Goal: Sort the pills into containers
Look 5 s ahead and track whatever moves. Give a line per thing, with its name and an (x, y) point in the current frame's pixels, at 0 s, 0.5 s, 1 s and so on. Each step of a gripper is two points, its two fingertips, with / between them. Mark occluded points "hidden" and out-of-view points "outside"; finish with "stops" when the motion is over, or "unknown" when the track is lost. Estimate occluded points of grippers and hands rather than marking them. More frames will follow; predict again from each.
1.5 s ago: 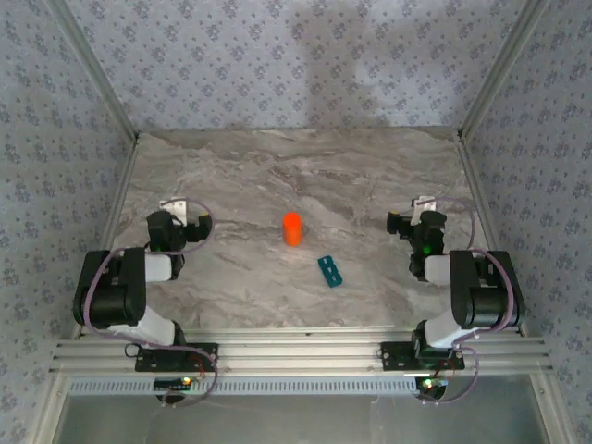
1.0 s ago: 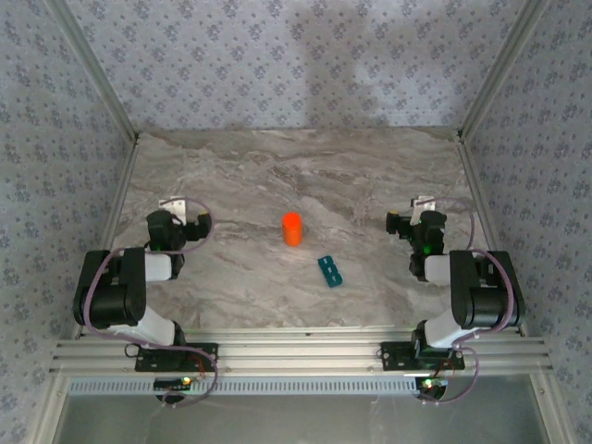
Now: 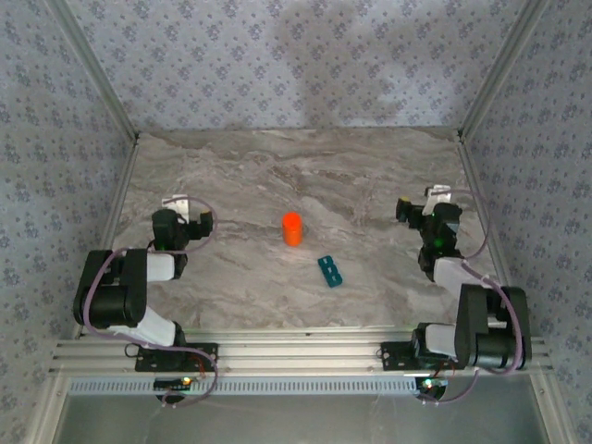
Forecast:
robot's left gripper: (174, 213)/(204, 212) (160, 198)/(193, 194) (173, 189)/(206, 185) (198, 204)/(231, 200) (198, 212)/(230, 205) (196, 213)/(228, 206) (193, 223)/(224, 213) (209, 232)/(240, 222) stops
robot's right gripper: (406, 199)/(439, 202) (421, 182)/(447, 200) (363, 196)/(392, 203) (311, 243)/(340, 234) (299, 246)/(327, 233) (300, 232)/(327, 223) (314, 239)/(342, 232) (319, 269)/(344, 261) (323, 277)/(345, 268) (325, 281)/(344, 272) (331, 279)/(341, 274)

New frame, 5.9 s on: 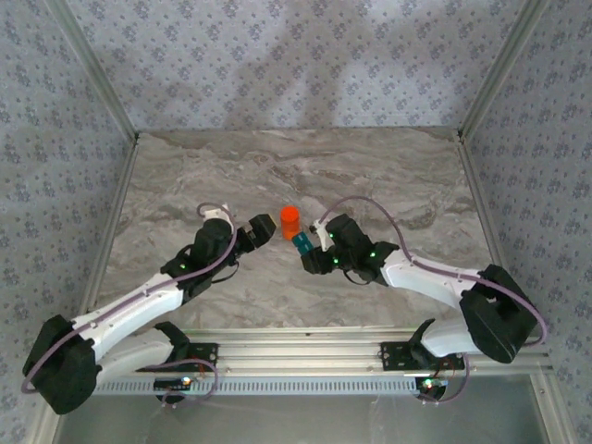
teal pill organizer: (305, 248) (297, 246) (294, 246) (293, 246) (292, 246) (290, 247) (292, 251) (297, 259) (292, 266) (287, 272) (286, 275)
robot's left gripper: (250, 233)/(271, 220) (269, 235)/(288, 222) (277, 237)/(295, 224) (278, 236)/(295, 223) (278, 236)/(295, 222) (281, 237)/(299, 223) (280, 229)/(298, 217) (237, 227)/(259, 212) (224, 241)/(249, 227) (230, 248)/(255, 234) (233, 245)/(259, 231)
robot's right gripper: (304, 259)/(313, 255) (294, 256)/(303, 253) (289, 256)/(298, 252) (288, 257)/(297, 253) (287, 257)/(296, 253) (286, 259)/(296, 255) (289, 263)/(298, 260) (298, 271)/(306, 265) (294, 284)/(301, 276) (290, 284)/(297, 275) (290, 287)/(301, 272)

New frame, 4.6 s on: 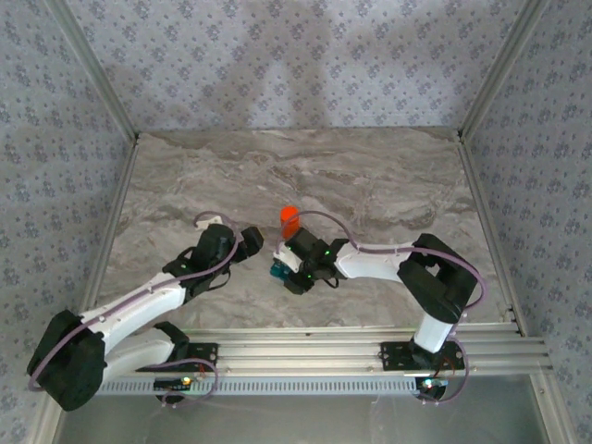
robot's left gripper: (231, 248)/(256, 234) (233, 243)/(259, 230) (231, 247)/(259, 236) (240, 256)/(272, 256) (244, 260)/(277, 267) (242, 267)/(274, 274) (247, 268)/(278, 276) (239, 262)/(271, 266) (238, 256)/(270, 260) (236, 249)/(267, 251) (242, 246)/(273, 248)
robot's right gripper: (290, 284)/(297, 274) (293, 286)/(304, 271) (309, 277)/(323, 265) (308, 257)/(327, 250) (299, 264)/(318, 255) (298, 263)/(316, 256) stops

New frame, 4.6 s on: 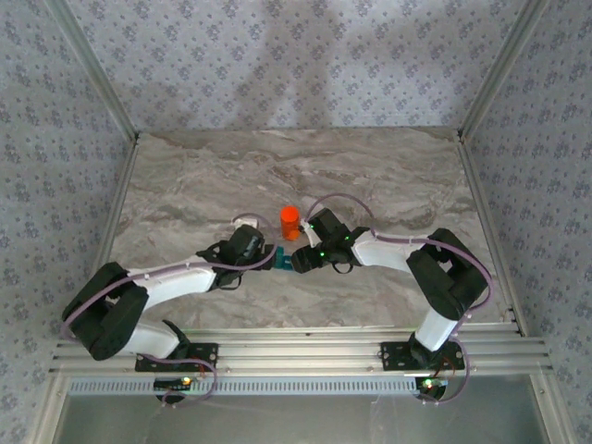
orange pill bottle: (290, 223) (290, 223) (290, 223) (290, 223) (290, 223) (290, 223) (290, 223) (292, 210) (284, 251) (291, 261) (305, 258)
robot's left gripper: (238, 247)/(269, 250) (243, 246)/(273, 248) (244, 246)/(274, 249) (236, 235)/(268, 233) (209, 245)/(240, 236) (212, 247)/(242, 238) (216, 249)/(246, 241) (218, 244)/(248, 235) (211, 242)/(240, 231) (209, 232)/(238, 220) (221, 235)/(250, 225)
robot's right gripper: (296, 263)/(313, 256) (296, 263)/(313, 256) (296, 263)/(313, 256) (298, 232)/(318, 225) (283, 214)/(307, 206) (282, 224)/(304, 215) (284, 222)/(297, 217) (287, 212)/(301, 206) (281, 251)/(294, 242) (279, 283)/(291, 271) (295, 270)/(307, 261)

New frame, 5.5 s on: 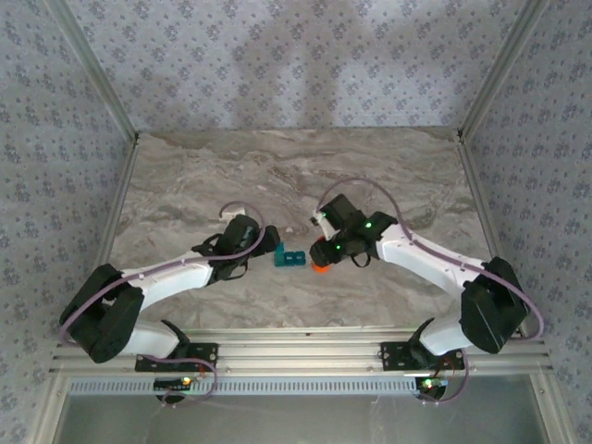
orange pill bottle: (320, 254) (337, 243) (344, 242) (345, 241) (343, 231) (330, 199) (311, 177) (299, 181) (290, 191) stops
robot's left gripper: (244, 243)/(272, 233) (257, 249)/(285, 239) (273, 249)/(300, 240) (283, 248)/(310, 240) (269, 230)/(297, 221) (237, 201)/(269, 201) (254, 188)/(280, 206) (270, 185)/(292, 206) (271, 183)/(293, 203) (274, 188)/(292, 205) (275, 187)/(292, 203)
robot's right gripper: (317, 256)/(330, 249) (333, 241)/(347, 238) (340, 240)/(354, 238) (342, 239)/(356, 238) (343, 237)/(358, 236) (328, 192)/(343, 192) (307, 167)/(320, 167) (295, 173)/(307, 173) (286, 185)/(299, 185) (282, 189)/(295, 188) (280, 189)/(292, 188)

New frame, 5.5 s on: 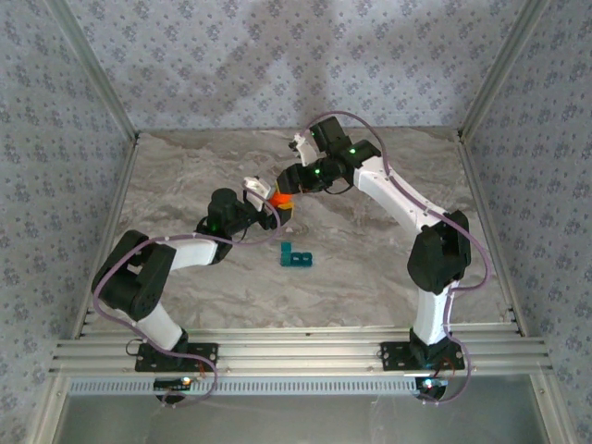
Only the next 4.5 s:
orange pill bottle: (284, 194) (283, 193) (283, 193) (283, 193) (284, 194) (287, 194) (287, 186) (289, 176) (292, 171) (294, 175)
robot's left gripper: (276, 187)/(292, 202) (277, 188)/(291, 201) (275, 186)/(291, 201) (278, 188)/(291, 201) (280, 187)/(292, 199) (283, 191)/(292, 201) (275, 183)/(285, 191) (278, 181)/(288, 190) (286, 183)/(294, 192) (287, 183)/(295, 192)
robot's right gripper: (279, 190)/(291, 189) (279, 188)/(291, 187) (280, 189)/(292, 188) (279, 189)/(292, 188) (279, 189)/(292, 187) (283, 187)/(295, 188) (286, 181)/(302, 183) (305, 161)/(322, 167) (303, 150)/(320, 159) (293, 160)/(307, 168)

